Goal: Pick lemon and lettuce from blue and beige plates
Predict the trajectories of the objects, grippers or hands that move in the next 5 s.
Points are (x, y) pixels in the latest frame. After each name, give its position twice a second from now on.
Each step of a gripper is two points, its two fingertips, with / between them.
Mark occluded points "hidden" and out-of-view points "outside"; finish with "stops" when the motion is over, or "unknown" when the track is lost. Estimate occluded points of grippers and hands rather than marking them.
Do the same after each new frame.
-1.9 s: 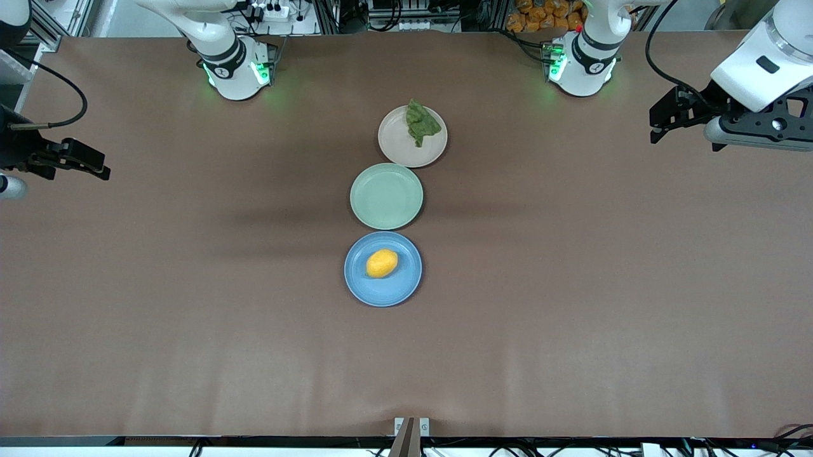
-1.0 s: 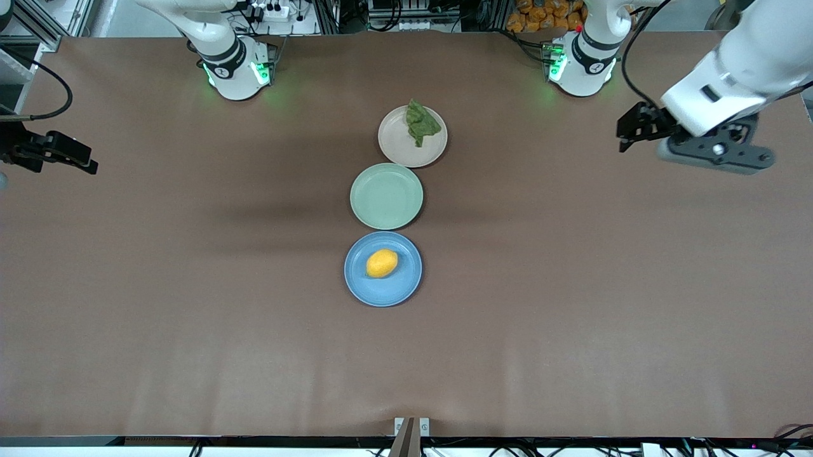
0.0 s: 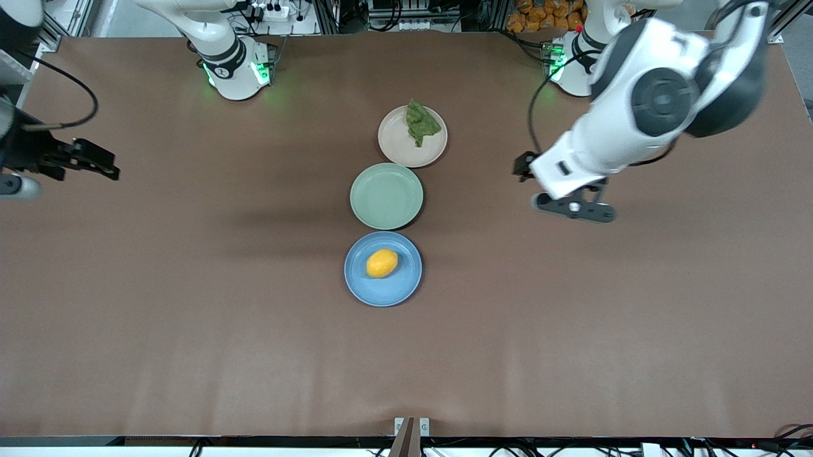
yellow lemon: (382, 263) (382, 263) (382, 263) (382, 263) (382, 263) (382, 263) (381, 265) (379, 266) (374, 264) (355, 266) (313, 276)
robot's left gripper: (524, 179)/(568, 188) (482, 176)/(525, 183) (448, 163)/(489, 167) (426, 151)/(464, 153) (410, 139)/(444, 139) (403, 134)/(435, 132) (400, 131)/(431, 129) stops
robot's right gripper: (67, 176)/(117, 176) (152, 208)/(196, 209) (256, 233)/(296, 235) (318, 237)/(352, 248) (346, 243)/(375, 260) (362, 248)/(386, 270) (377, 249)/(400, 270) (382, 255)/(398, 268) (378, 251)/(392, 262) (361, 248)/(375, 260) (318, 256)/(335, 265)

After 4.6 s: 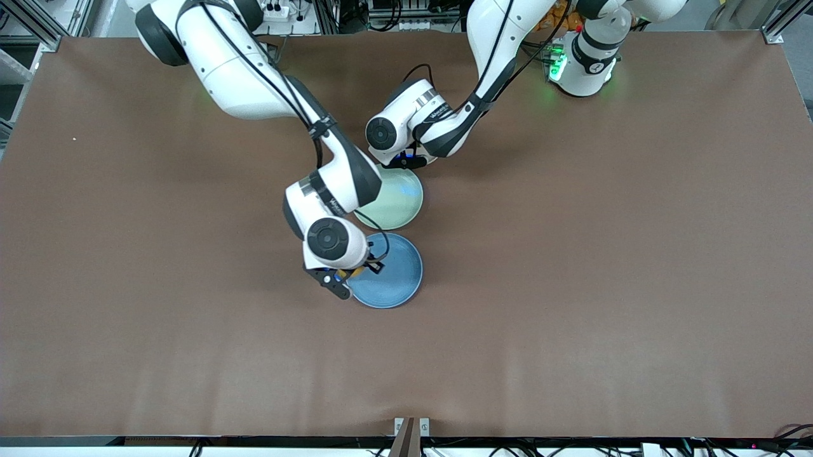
yellow lemon: (351, 267) (303, 279) (256, 291) (211, 302) (199, 304) (199, 309) (207, 301) (190, 283) (183, 279) stops
green lettuce leaf: hidden hidden hidden hidden hidden (446, 166) (500, 224) (535, 262) (562, 277) (571, 281) (569, 282)
robot's left gripper: (399, 130)/(428, 128) (401, 127)/(429, 125) (403, 125)/(430, 123) (413, 120)/(420, 120) (413, 123)/(414, 123) (441, 166)/(442, 165) (502, 228)/(503, 227) (538, 267)/(539, 266) (569, 278)/(570, 277) (574, 283)/(585, 274) (574, 290)/(601, 268)
robot's right gripper: (355, 248)/(370, 259) (301, 261)/(319, 269) (237, 279)/(256, 282) (210, 283)/(230, 285) (196, 285)/(216, 286) (194, 295)/(214, 294) (206, 290)/(224, 290) (188, 275)/(207, 273) (181, 274)/(199, 272) (171, 275)/(203, 271) (129, 257)/(169, 253)

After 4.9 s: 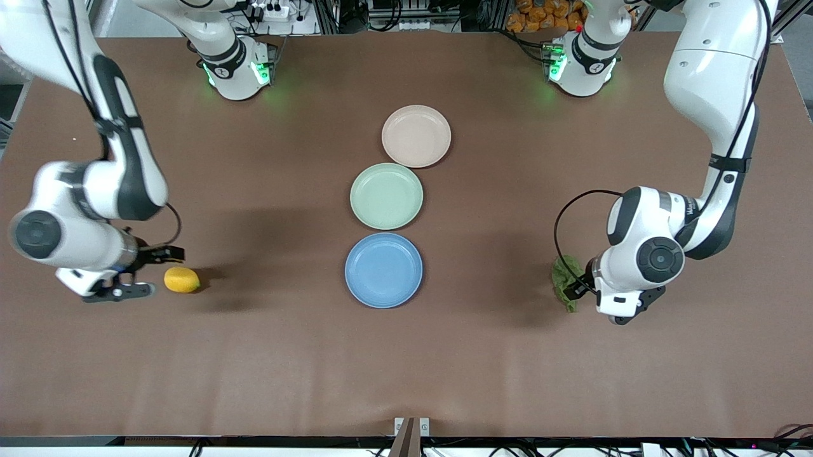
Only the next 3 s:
robot's left gripper: (572, 289)/(598, 268) (574, 277)/(602, 256) (577, 239)/(611, 227) (590, 222)/(629, 215) (601, 190)/(648, 190) (626, 157)/(679, 158) (642, 153)/(698, 155)
robot's right gripper: (140, 263)/(179, 259) (82, 228)/(130, 225) (29, 184)/(83, 181) (9, 170)/(66, 167) (13, 170)/(69, 167) (19, 172)/(75, 168) (22, 172)/(78, 168)

